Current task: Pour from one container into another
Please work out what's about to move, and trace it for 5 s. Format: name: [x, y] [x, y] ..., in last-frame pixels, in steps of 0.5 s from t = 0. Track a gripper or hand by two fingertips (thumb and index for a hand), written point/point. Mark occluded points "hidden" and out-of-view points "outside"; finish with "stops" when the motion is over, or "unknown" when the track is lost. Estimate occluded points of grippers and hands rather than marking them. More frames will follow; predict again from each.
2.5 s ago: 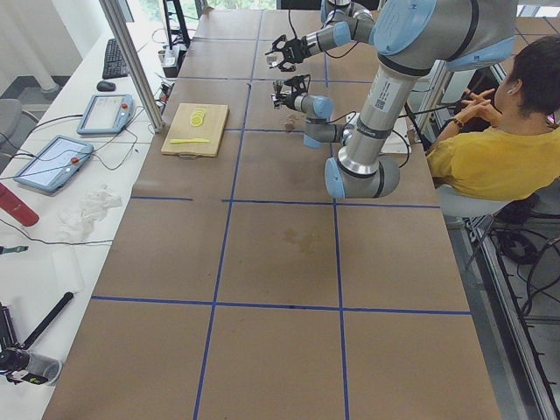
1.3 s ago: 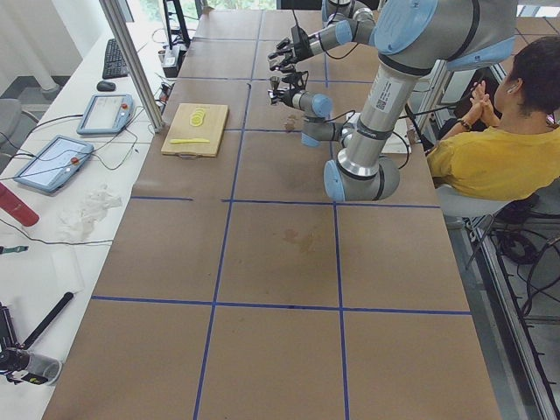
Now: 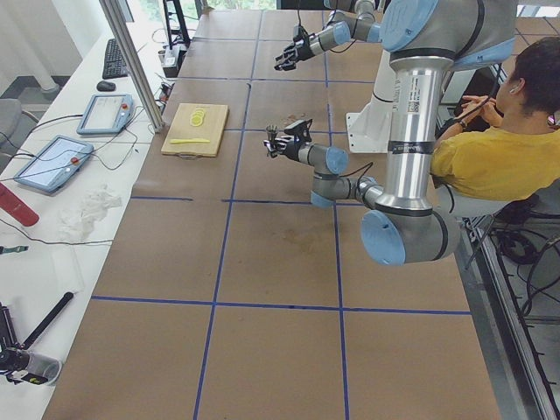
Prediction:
steel jigger: [271, 138] [271, 169] [270, 200] [276, 208] [281, 215] [287, 221] [291, 220] [294, 218] stops
small clear glass cup: [280, 62] [285, 67] [290, 72] [292, 74] [294, 76] stops
person's left hand: [484, 102]/[464, 99] [485, 100]/[471, 92] [486, 97]/[478, 85] [486, 99]/[474, 89] [485, 101]/[469, 94] [484, 103]/[464, 99] [485, 102]/[469, 94] [485, 100]/[474, 89] [486, 99]/[475, 88] [486, 100]/[470, 94] [486, 101]/[466, 99]
person's right hand: [491, 97]/[466, 94] [490, 96]/[475, 89] [489, 95]/[484, 83] [489, 95]/[479, 86] [489, 95]/[473, 89] [489, 95]/[467, 93] [488, 95]/[472, 89] [487, 95]/[477, 85] [487, 94]/[479, 83] [490, 93]/[474, 85] [492, 92]/[470, 87]
robot's left gripper: [265, 143]/[268, 141] [260, 176]/[263, 173] [264, 205]/[267, 200] [275, 222]/[276, 217] [279, 231]/[280, 226] [280, 227]/[281, 223] [283, 227]/[284, 223] [288, 225]/[290, 220] [291, 221]/[292, 217] stops
robot's right gripper: [275, 69]/[276, 61] [276, 71]/[277, 63] [284, 80]/[284, 72] [290, 85]/[290, 77] stops

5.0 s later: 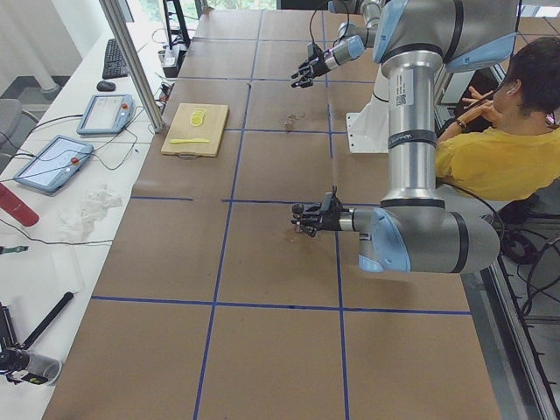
person's left hand: [486, 102]/[466, 99] [486, 101]/[470, 94] [486, 100]/[474, 89] [485, 100]/[474, 89] [485, 102]/[465, 97] [486, 101]/[469, 94] [486, 100]/[474, 90] [487, 99]/[479, 86] stops
person's right hand: [492, 92]/[470, 87] [490, 93]/[475, 85] [489, 95]/[481, 83] [489, 96]/[479, 85] [490, 97]/[467, 93] [489, 97]/[472, 90] [489, 96]/[477, 86] [488, 95]/[483, 82] stops
robot's left gripper: [292, 221]/[293, 217] [292, 221]/[294, 217] [292, 228]/[299, 211] [293, 229]/[300, 210] [293, 229]/[300, 210] [300, 233]/[308, 213] [310, 233]/[319, 213] [310, 242]/[319, 222] [304, 251]/[312, 228] [291, 260]/[300, 236] [271, 263]/[279, 239]

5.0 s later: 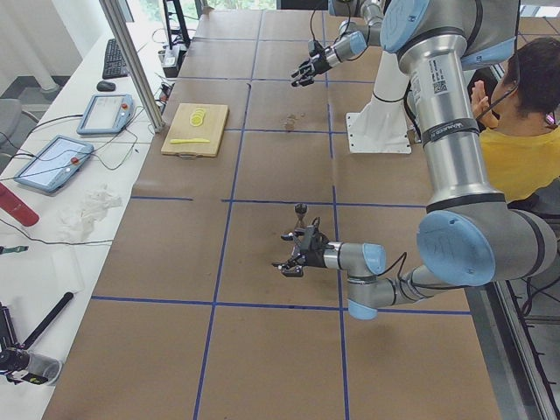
small clear glass cup: [297, 78] [293, 79] [289, 80] [285, 78] [281, 75] [281, 76] [282, 77] stops
robot's left gripper: [273, 263]/[281, 239] [235, 263]/[246, 241] [208, 280]/[223, 259] [187, 274]/[202, 250] [185, 266]/[200, 242] [189, 268]/[203, 243] stops
robot's right gripper: [292, 86]/[292, 79] [290, 88]/[290, 82] [284, 85]/[285, 80] [279, 84]/[280, 79] [277, 80]/[278, 76] [276, 80]/[277, 75] [276, 81]/[278, 76] [277, 82]/[279, 77] stops

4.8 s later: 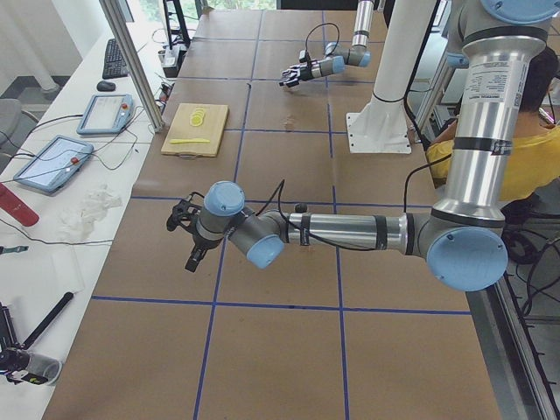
robot's left gripper: [192, 266]/[206, 242] [192, 266]/[206, 241] [192, 265]/[206, 241] [194, 263]/[207, 238] [194, 261]/[208, 236] [195, 260]/[208, 235] [201, 269]/[214, 244] [217, 283]/[228, 257] [219, 290]/[230, 264] [234, 274]/[245, 248] [243, 267]/[251, 240]
robot's right gripper: [280, 85]/[282, 76] [280, 86]/[283, 77] [282, 87]/[284, 78] [292, 88]/[292, 78] [300, 80]/[300, 71] [300, 66]/[299, 57] [292, 61]/[291, 51] [278, 52]/[276, 43] [267, 37]/[264, 29] [267, 29]/[263, 23] [270, 25]/[265, 21]

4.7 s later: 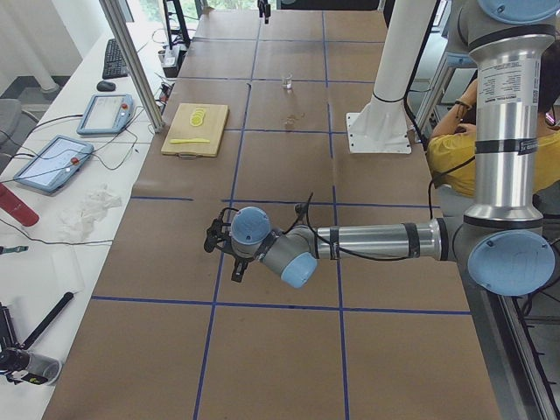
robot's left gripper: [240, 273]/[249, 246] [242, 268]/[251, 241] [233, 301]/[242, 272] [225, 306]/[237, 278] [224, 299]/[235, 271] [235, 298]/[244, 268] stops

